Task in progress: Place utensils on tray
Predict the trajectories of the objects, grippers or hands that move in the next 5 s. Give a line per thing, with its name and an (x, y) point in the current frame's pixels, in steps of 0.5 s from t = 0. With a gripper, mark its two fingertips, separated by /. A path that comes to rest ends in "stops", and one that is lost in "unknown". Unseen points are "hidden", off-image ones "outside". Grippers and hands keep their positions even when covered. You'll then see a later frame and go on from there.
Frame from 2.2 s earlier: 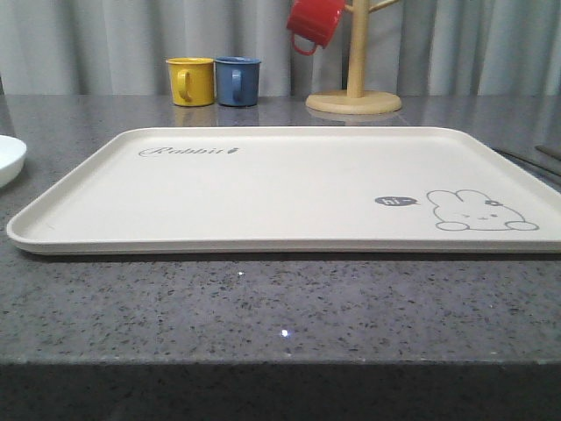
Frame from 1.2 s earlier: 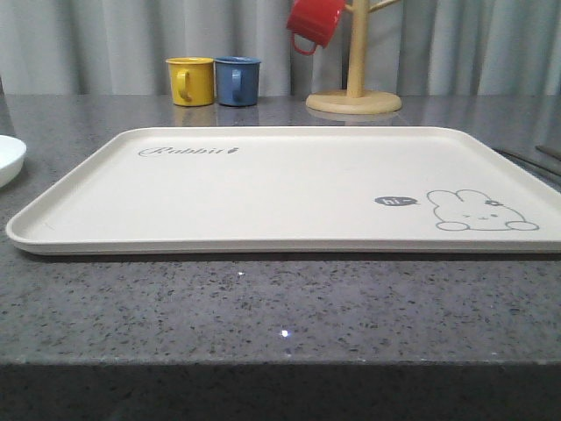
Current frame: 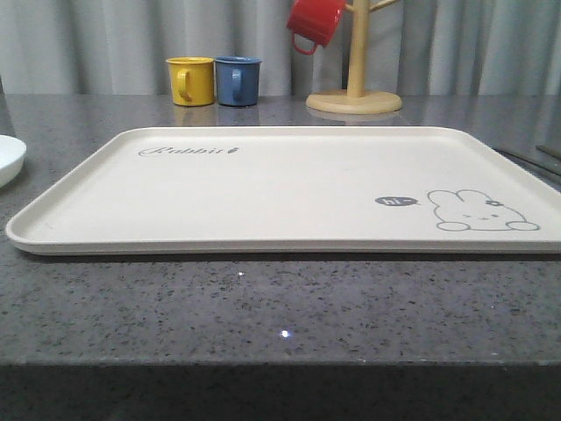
white plate: (10, 160) (10, 160) (10, 160) (10, 160) (10, 155) (11, 94) (119, 68) (206, 132) (206, 159) (197, 168) (195, 172)
robot's left gripper: outside outside outside outside outside outside (144, 6)/(145, 6) (285, 134)/(286, 134) (282, 150)/(283, 151) (262, 152)/(286, 165) (216, 36)/(217, 36)

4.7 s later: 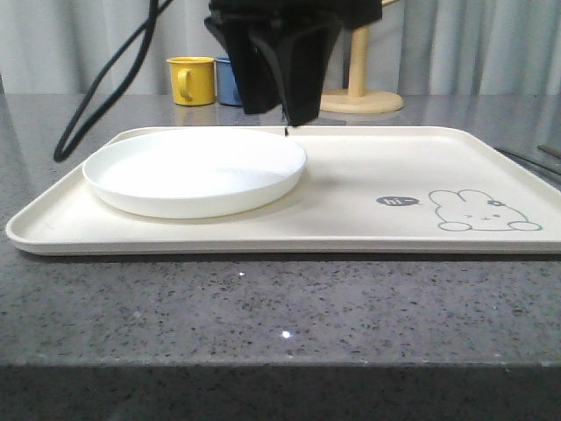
metal fork: (529, 162) (529, 162) (529, 162) (529, 162) (529, 162) (529, 162) (529, 162) (529, 162) (529, 160) (527, 93) (493, 81)
robot's left gripper: (278, 98)/(301, 107) (130, 21)/(130, 21) outside outside outside outside outside outside outside stops
robot's right gripper: outside outside outside outside outside outside outside outside (556, 178)/outside outside (494, 63)/(503, 63)

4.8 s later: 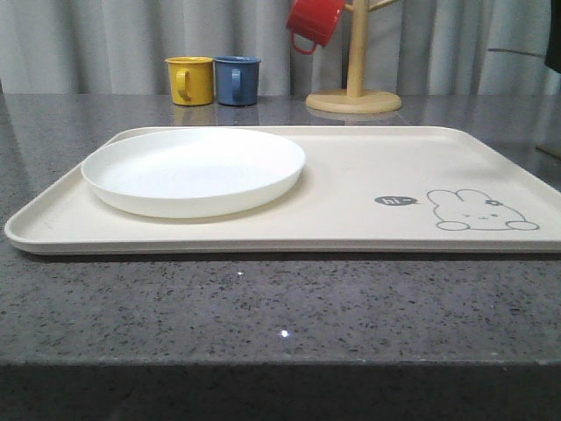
metal fork: (525, 54) (452, 116) (379, 178) (357, 192) (347, 192) stops
pair of metal chopsticks: (550, 152) (550, 152) (550, 152) (550, 152) (550, 152) (550, 152) (550, 152) (550, 152) (550, 114) (510, 83) (438, 145)
robot's right gripper: outside (378, 112)/(387, 113) (354, 172)/(363, 172) (345, 172)/(364, 175) (324, 59)/(365, 62) (534, 17)/outside outside outside outside (544, 79)/outside (421, 149)/(438, 151)

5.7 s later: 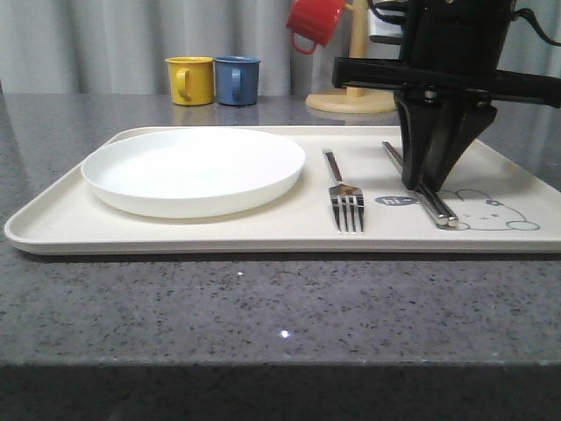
metal spoon: hidden hidden hidden hidden hidden hidden (541, 47) (522, 144) (510, 189) (506, 194) (506, 194)
robot's right gripper: (417, 178)/(435, 180) (410, 104)/(458, 104) outside outside outside outside (542, 36)/(553, 37) (490, 132)/(501, 133) (476, 162)/(487, 163) (448, 111)/(488, 116) outside

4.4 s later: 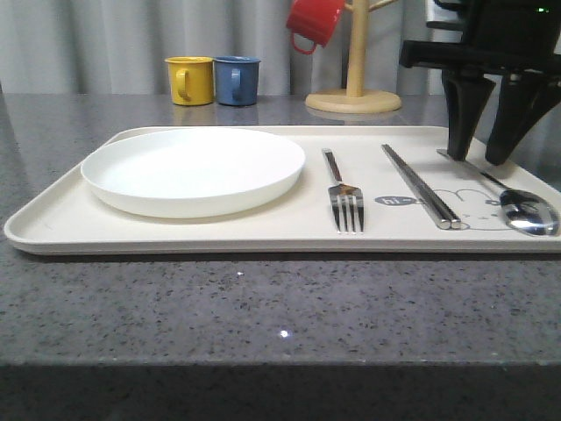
robot's right gripper: (459, 151)/(499, 155) outside outside outside outside outside outside outside outside outside outside

